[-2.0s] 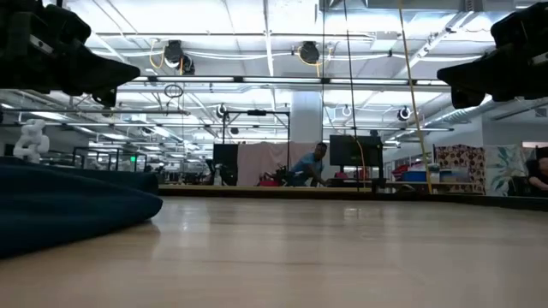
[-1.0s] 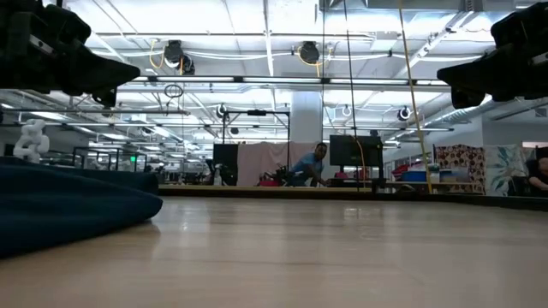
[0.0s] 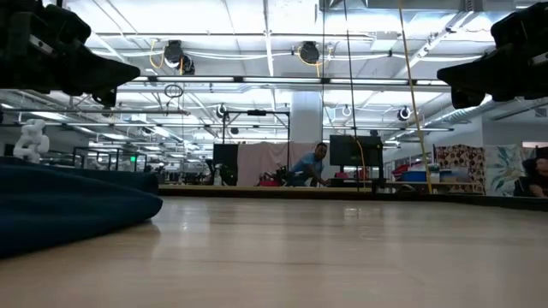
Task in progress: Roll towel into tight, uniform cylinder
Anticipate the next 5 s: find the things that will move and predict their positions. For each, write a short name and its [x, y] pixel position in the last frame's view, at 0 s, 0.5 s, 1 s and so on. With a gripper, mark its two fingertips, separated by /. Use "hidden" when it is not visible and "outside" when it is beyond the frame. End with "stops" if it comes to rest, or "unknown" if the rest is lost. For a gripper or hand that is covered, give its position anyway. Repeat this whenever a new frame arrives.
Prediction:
dark blue towel: [60, 205] [60, 205] [60, 205] [60, 205] [60, 205] [60, 205] [60, 205] [60, 205] [60, 205] [62, 205] [83, 199]
robot's left gripper: [136, 74]/[136, 74] [136, 74]/[136, 74] [137, 60]/[137, 60] outside outside [162, 55]/[162, 54] [151, 125]/[151, 116] [131, 138]/[129, 129] [118, 154]/[114, 147] [116, 183]/[106, 170] [145, 156]/[144, 156]
robot's right gripper: [438, 73]/[438, 73] [438, 73]/[438, 73] [438, 73]/[438, 73] [438, 72]/[438, 72] [438, 72]/[438, 72] [431, 76]/[431, 76] [433, 28]/[433, 28] [415, 38]/[415, 38] [392, 80]/[392, 80] [374, 108]/[374, 108] [348, 118]/[348, 118]

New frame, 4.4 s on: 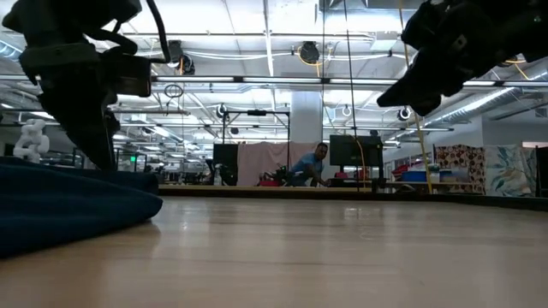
dark blue towel: [60, 205] [70, 204] [132, 179] [194, 155] [212, 145] [213, 144] [215, 144] [220, 144] [266, 155] [305, 165] [309, 162]
robot's left gripper: [113, 175]/[106, 164] [125, 178]/[123, 177] [209, 71]/[209, 71] [239, 27]/[239, 27] [237, 24]/[237, 23] [237, 24]/[238, 24] [238, 27]/[238, 26] [237, 29]/[237, 28] [224, 36]/[227, 24] [273, 29]/[283, 8] [342, 76]/[352, 61]
robot's right gripper: [377, 102]/[377, 102] [355, 119]/[355, 119] [314, 103]/[314, 104] [263, 51]/[267, 59] [310, 148]/[310, 147] [399, 141]/[398, 141] [352, 105]/[354, 112] [344, 126]/[344, 126] [380, 55]/[380, 55] [389, 43]/[389, 43] [432, 48]/[432, 48]

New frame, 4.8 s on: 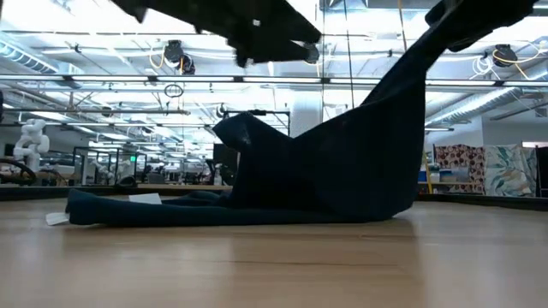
dark blue towel: [313, 166] [304, 156] [295, 147] [287, 137] [291, 142] [295, 147] [300, 152] [301, 151] [301, 151] [330, 124] [358, 98]
robot's left gripper: [312, 50]/[323, 33] [332, 137]/[340, 136] [332, 140]/[333, 140] outside outside [271, 64]/[271, 61] [208, 145]/[204, 142] [206, 168]/[204, 168] [223, 191]/[220, 196] [212, 109]/[212, 109] outside
robot's right gripper: [424, 49]/[424, 49] [434, 53]/[434, 53] [426, 54]/[426, 54] [376, 20]/[376, 20] outside outside [370, 3]/[370, 3] [370, 2]/[370, 2] [370, 3]/[370, 3] outside outside

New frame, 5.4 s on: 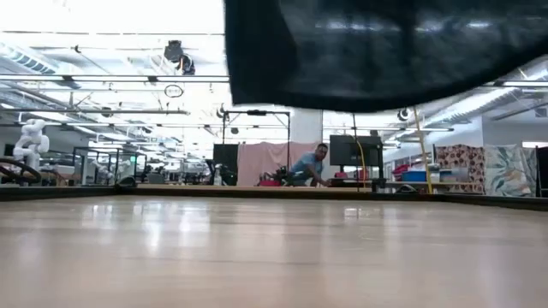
dark blue towel: [377, 34] [361, 92] [350, 110] [380, 68] [403, 49] [317, 176] [301, 179] [300, 184] [298, 187] [303, 183] [314, 175]
robot's left gripper: outside outside [228, 9]/[228, 8] outside outside [207, 76]/[208, 76] [213, 104]/[213, 104] [213, 118]/[213, 119] [214, 123]/[214, 123] [202, 127]/[202, 127] [188, 126]/[188, 125]
robot's right gripper: outside outside outside outside outside [395, 78]/[395, 78] [385, 119]/[385, 119] [391, 139]/[391, 139] [392, 147]/[392, 147] [423, 168]/[423, 168] [472, 156]/[472, 156]

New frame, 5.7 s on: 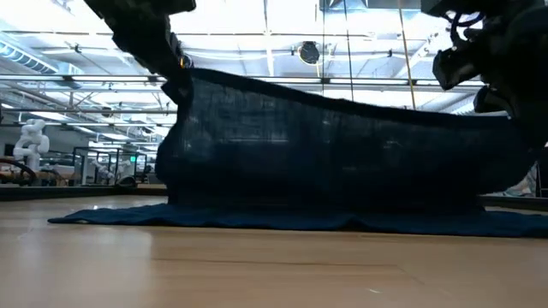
dark blue towel: [330, 164] [337, 158] [338, 167] [327, 182] [313, 198] [304, 207] [304, 207] [309, 203] [324, 202] [341, 214] [350, 221]
robot's left gripper: [186, 84]/[186, 84] [167, 86]/[167, 86] [153, 104]/[153, 104] [162, 121]/[162, 121] [167, 149]/[167, 149] [163, 152]/[163, 151] [164, 152]/[163, 152] [164, 151]/[164, 151] [174, 142]/[174, 142] [137, 170]/[129, 168] [129, 171]/[81, 160]
robot's right gripper: [538, 142]/[538, 142] outside outside outside outside outside outside outside outside outside outside

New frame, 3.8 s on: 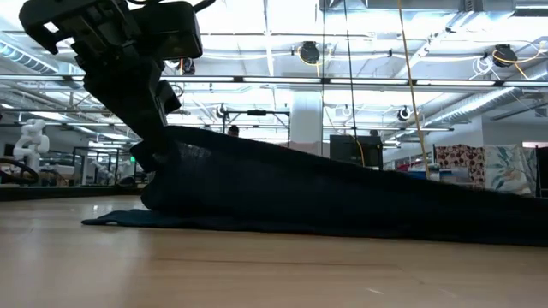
dark blue towel: [317, 197] [334, 209] [351, 221] [348, 221] [344, 221] [344, 212] [347, 189] [350, 166] [346, 162] [336, 162] [326, 161]
robot's left gripper: [166, 150]/[166, 150] [145, 149]/[144, 149] [135, 199]/[102, 199] [112, 186]/[57, 184] [89, 218]/[58, 231] [78, 158]/[77, 158] [138, 116]/[138, 116] [201, 56]/[200, 56] [162, 65]/[161, 65] [200, 38]/[200, 38] [196, 59]/[196, 59]
robot's right gripper: outside outside outside outside outside outside outside outside outside outside [480, 78]/[480, 78]

